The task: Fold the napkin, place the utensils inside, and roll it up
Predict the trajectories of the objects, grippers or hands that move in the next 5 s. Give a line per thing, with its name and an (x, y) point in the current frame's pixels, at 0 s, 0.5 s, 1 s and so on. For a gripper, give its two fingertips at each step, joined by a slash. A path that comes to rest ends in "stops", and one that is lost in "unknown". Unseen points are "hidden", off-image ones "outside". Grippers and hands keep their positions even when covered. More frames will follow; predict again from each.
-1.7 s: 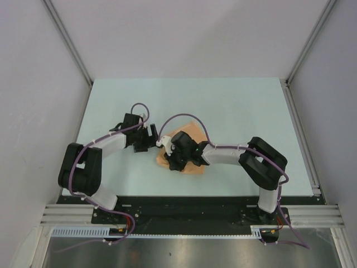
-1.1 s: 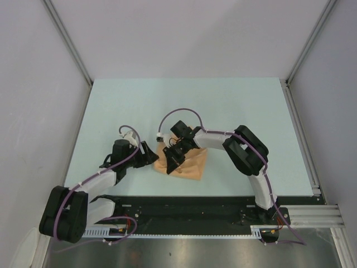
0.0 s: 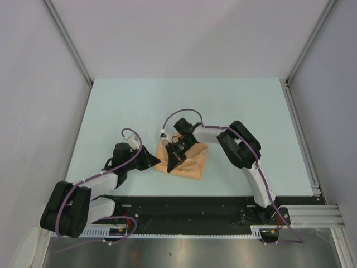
robot's right gripper: (169, 171)/(169, 171) (168, 166)/(171, 165) (176, 167)/(185, 157) (180, 175)/(187, 164) (185, 178)/(193, 168) (191, 178)/(194, 175) (185, 177)/(193, 169) (170, 171)/(177, 160) (171, 177)/(177, 167) (171, 175)/(179, 163) (168, 175)/(175, 163)

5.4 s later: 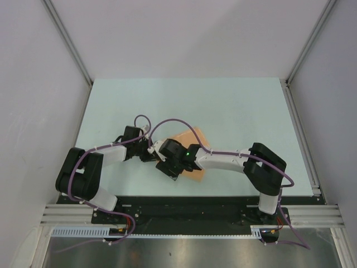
peach cloth napkin: (186, 155) (186, 155) (186, 156) (186, 160) (186, 160) (186, 161) (186, 160) (186, 159) (186, 159) (187, 160) (186, 165)
robot's left gripper: (161, 159)/(161, 159) (161, 159)/(161, 159) (155, 156)/(163, 154) (151, 157)/(161, 154) (156, 157)/(162, 156) (162, 159)/(162, 159) (162, 159)/(162, 159) (163, 159)/(163, 159) (163, 159)/(163, 159) (157, 156)/(167, 152) (155, 160)/(163, 158)
robot's right gripper: (170, 175)/(177, 164) (173, 176)/(177, 168) (175, 171)/(176, 170) (174, 174)/(174, 173) (174, 173)/(175, 173) (174, 172)/(176, 172) (170, 161)/(176, 155) (177, 179)/(184, 169) (174, 178)/(179, 170) (176, 175)/(177, 174) (175, 178)/(176, 178)

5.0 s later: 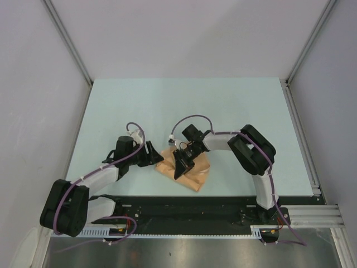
robot's left gripper: (155, 160)/(163, 158) (159, 161)/(165, 160) (161, 163)/(161, 163) stops
robot's right gripper: (175, 178)/(176, 178) (176, 177)/(176, 177) (175, 174)/(179, 174) (181, 179)/(191, 171) (187, 188)/(198, 180) (192, 189)/(194, 187) (192, 189)/(196, 188) (186, 176)/(196, 171) (168, 177)/(175, 167) (169, 179)/(175, 170) (172, 176)/(176, 170)

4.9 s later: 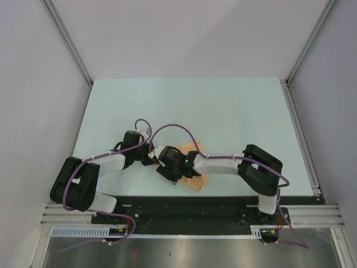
robot's left gripper: (163, 161)/(163, 161) (147, 154)/(157, 150) (149, 165)/(159, 162) (156, 167)/(163, 164) (160, 167)/(160, 167) (161, 166)/(161, 166) (161, 166)/(161, 166) (160, 165)/(163, 164) (150, 154)/(160, 151) (154, 160)/(162, 158) (161, 160)/(164, 159)
robot's right gripper: (171, 179)/(177, 170) (173, 175)/(174, 173) (171, 182)/(172, 180) (171, 180)/(172, 179) (171, 177)/(175, 174) (165, 173)/(172, 162) (171, 184)/(177, 171) (174, 179)/(178, 171) (174, 178)/(176, 175) stops

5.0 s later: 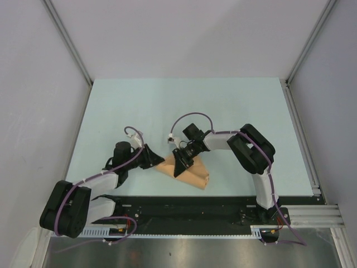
robot's left gripper: (161, 160)/(164, 159) (164, 163)/(164, 163) (165, 162)/(165, 162) (166, 161)/(166, 161) (165, 158)/(167, 157) (155, 148)/(164, 144) (156, 161)/(164, 158) (160, 157)/(164, 156) (165, 158)/(165, 158) (166, 156)/(166, 156) (167, 155)/(167, 155)
robot's right gripper: (175, 177)/(176, 176) (175, 175)/(179, 172) (174, 173)/(182, 163) (175, 181)/(181, 169) (177, 175)/(180, 169) (177, 174)/(179, 171) (176, 173)/(178, 172) (176, 172)/(178, 172) (176, 169)/(181, 168) (174, 167)/(182, 158) (176, 173)/(183, 162)

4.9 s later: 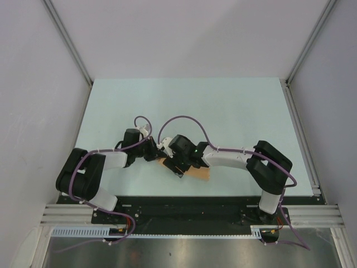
peach cloth napkin: (186, 167) (185, 165) (184, 165) (183, 169) (184, 169) (185, 167) (185, 166) (184, 164) (186, 161) (187, 159) (188, 158)
robot's left gripper: (167, 155)/(167, 155) (164, 150)/(169, 148) (154, 147)/(162, 145) (157, 155)/(164, 153) (163, 156)/(164, 156) (165, 155)/(165, 155) (166, 153)/(166, 153) (167, 151)/(167, 151) (164, 148)/(170, 146) (161, 143)/(170, 140) (169, 146)/(172, 145)
robot's right gripper: (175, 173)/(183, 162) (177, 171)/(184, 161) (178, 167)/(180, 165) (177, 169)/(178, 168) (177, 168)/(180, 167) (175, 154)/(183, 147) (174, 172)/(181, 160) (177, 172)/(183, 160) (180, 164)/(183, 157) (181, 160)/(184, 156) (181, 158)/(184, 156)

